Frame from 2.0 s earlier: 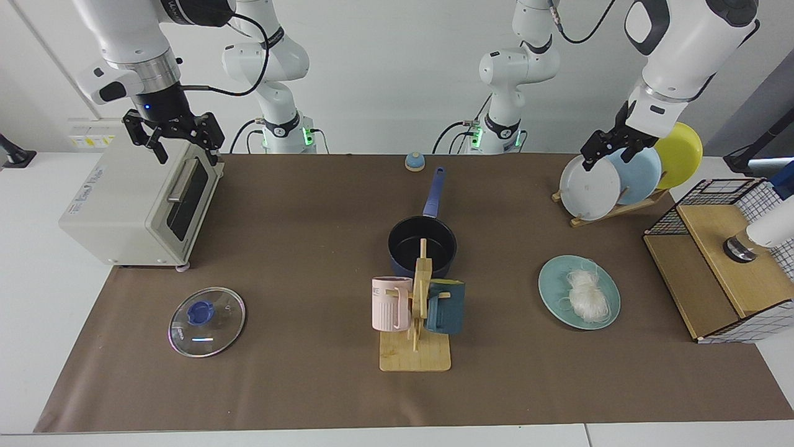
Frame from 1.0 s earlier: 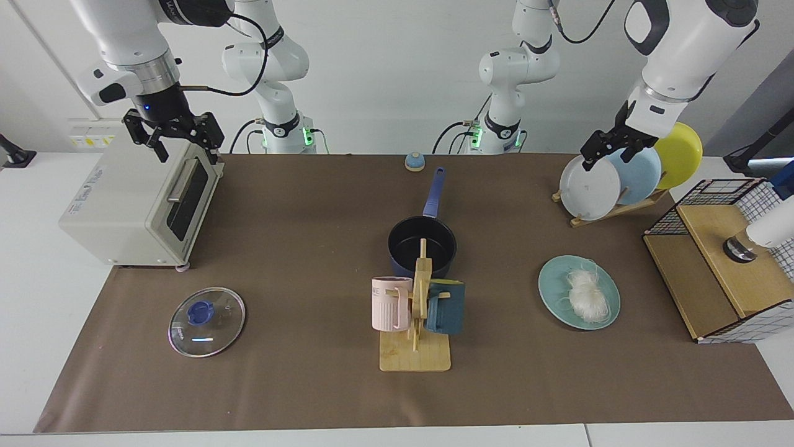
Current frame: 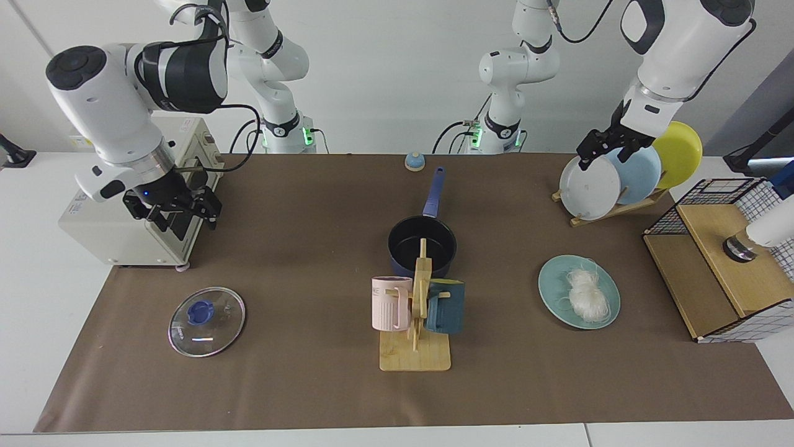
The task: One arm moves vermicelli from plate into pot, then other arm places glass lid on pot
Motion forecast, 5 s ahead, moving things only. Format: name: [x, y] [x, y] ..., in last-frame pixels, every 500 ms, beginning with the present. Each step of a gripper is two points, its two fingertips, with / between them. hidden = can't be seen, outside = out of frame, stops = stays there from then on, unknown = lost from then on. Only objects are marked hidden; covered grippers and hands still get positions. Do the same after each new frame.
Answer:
glass lid with blue knob: [207, 322] [207, 322] [207, 322] [207, 322] [207, 322] [207, 322] [207, 324] [210, 321] [211, 290] [216, 266] [225, 248]
white vermicelli bundle: [587, 296] [587, 296] [587, 296] [587, 296] [587, 296] [588, 298] [591, 302] [591, 303] [514, 257] [457, 237] [424, 243]
robot's left gripper: [584, 167]/[620, 160] [585, 179]/[621, 175] [606, 199]/[639, 192] [607, 232]/[640, 223] [587, 283]/[620, 278] [575, 296]/[608, 293] [570, 306]/[598, 304] [574, 299]/[590, 298] [506, 253]/[522, 251] [423, 239]/[439, 239] [409, 248]/[424, 249]
robot's right gripper: [167, 226]/[212, 225] [171, 265]/[214, 263] [173, 287]/[215, 284] [174, 309]/[216, 305] [184, 314]/[223, 310] [186, 314]/[223, 310] [195, 317]/[219, 313] [196, 308]/[222, 303] [198, 282]/[225, 275] [207, 245]/[233, 239] [218, 232]/[242, 226]

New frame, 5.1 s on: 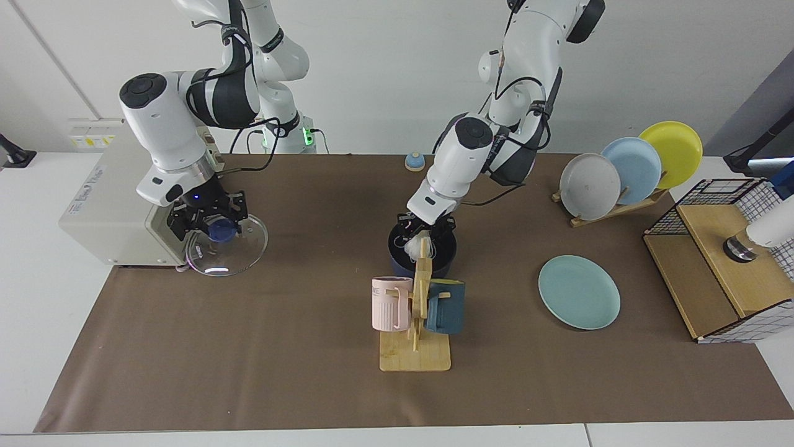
glass lid with blue knob: [227, 245] [231, 240] [231, 240] [257, 237] [306, 228] [363, 217] [417, 214] [420, 226] [423, 244] stops
robot's left gripper: [411, 250]/[426, 250] [412, 251]/[429, 251] [429, 248]/[462, 244] [470, 233]/[505, 228] [548, 231]/[585, 228] [595, 184]/[635, 183] [588, 186]/[628, 185] [589, 186]/[629, 185] [640, 191]/[674, 182] [604, 187]/[640, 180] [583, 171]/[620, 165]
robot's right gripper: [218, 231]/[242, 226] [218, 231]/[242, 226] [219, 231]/[243, 226] [269, 226]/[292, 222] [341, 204]/[363, 202] [381, 188]/[403, 190] [410, 208]/[431, 211] [411, 228]/[433, 232] [413, 235]/[435, 239] stops

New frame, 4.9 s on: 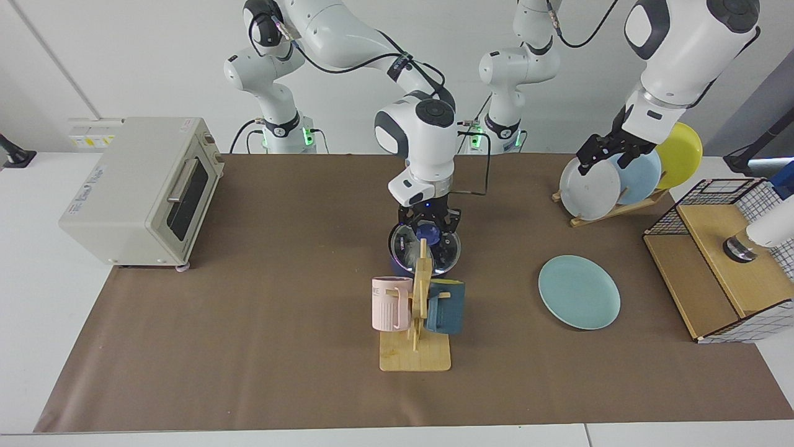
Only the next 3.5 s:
robot's right gripper: [416, 236]/[438, 240] [414, 234]/[436, 238] [413, 233]/[434, 237] [405, 228]/[440, 236] [389, 206]/[428, 212] [301, 196]/[344, 197] [207, 192]/[253, 190] [178, 157]/[225, 156]

